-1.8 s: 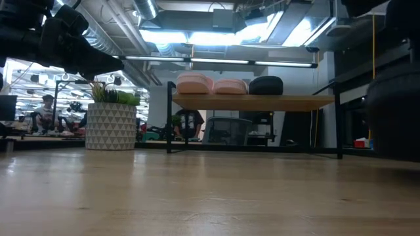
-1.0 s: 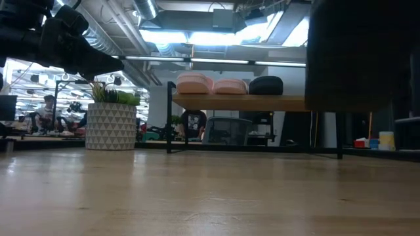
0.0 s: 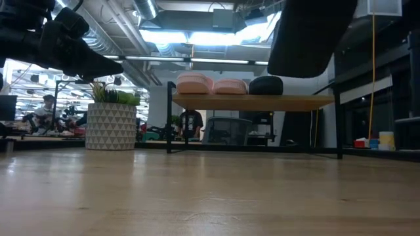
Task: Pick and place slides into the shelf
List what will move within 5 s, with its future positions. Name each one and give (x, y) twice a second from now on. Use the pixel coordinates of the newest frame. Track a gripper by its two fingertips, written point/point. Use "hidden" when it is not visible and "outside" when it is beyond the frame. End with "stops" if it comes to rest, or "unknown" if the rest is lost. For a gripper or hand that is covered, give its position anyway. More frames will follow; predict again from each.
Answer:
black slide sandal: (310, 31) (302, 21) (326, 34) (320, 45) (314, 55) (308, 60) (305, 62) (305, 64) (304, 64) (304, 73) (303, 75)
robot's right gripper: (307, 17)/(307, 17) outside (322, 21)/(322, 21) (313, 31)/(313, 31) (313, 39)/(313, 39) (307, 46)/(307, 46) (304, 49)/(304, 49) (303, 50)/(303, 50) (303, 51)/(303, 51) (303, 59)/(303, 59) (300, 60)/(300, 60)

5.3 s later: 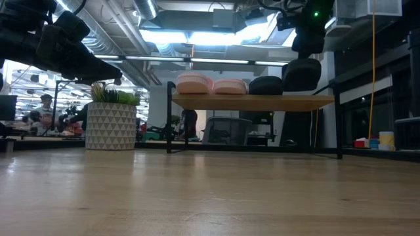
black slide sandal: (302, 75) (304, 83) (304, 81) (304, 81) (304, 82) (305, 83) (306, 84) stops
robot's left gripper: (122, 75)/(120, 73) (122, 75)/(120, 73) (122, 75)/(120, 73) (122, 75)/(120, 73) (122, 75)/(120, 73) (122, 75)/(120, 73) (122, 75)/(120, 73) (122, 75)/(120, 73) (122, 75)/(120, 73) (122, 75)/(120, 73) (123, 65)/(121, 62)
robot's right gripper: (299, 61)/(299, 61) (301, 70)/(301, 70) (299, 70)/(299, 70) (299, 70)/(299, 70) (301, 69)/(301, 69) (304, 77)/(304, 77) (302, 77)/(303, 75) (300, 78)/(302, 73) (294, 64)/(297, 60) (285, 43)/(285, 43) (274, 37)/(274, 38)

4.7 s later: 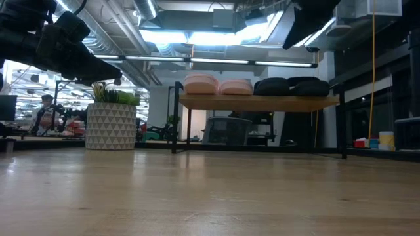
robot's left gripper: (122, 75)/(120, 73) (115, 41)/(109, 36) (105, 21)/(100, 16) (108, 39)/(104, 35) (107, 44)/(103, 40) stops
robot's right gripper: (283, 45)/(283, 45) (271, 36)/(271, 37) (274, 24)/(274, 25) (296, 17)/(295, 19) (333, 21)/(332, 22) (349, 44)/(347, 45) (349, 59)/(345, 60) (347, 41)/(343, 43) (347, 34)/(343, 35) (344, 45)/(341, 46) (340, 47)/(337, 49)

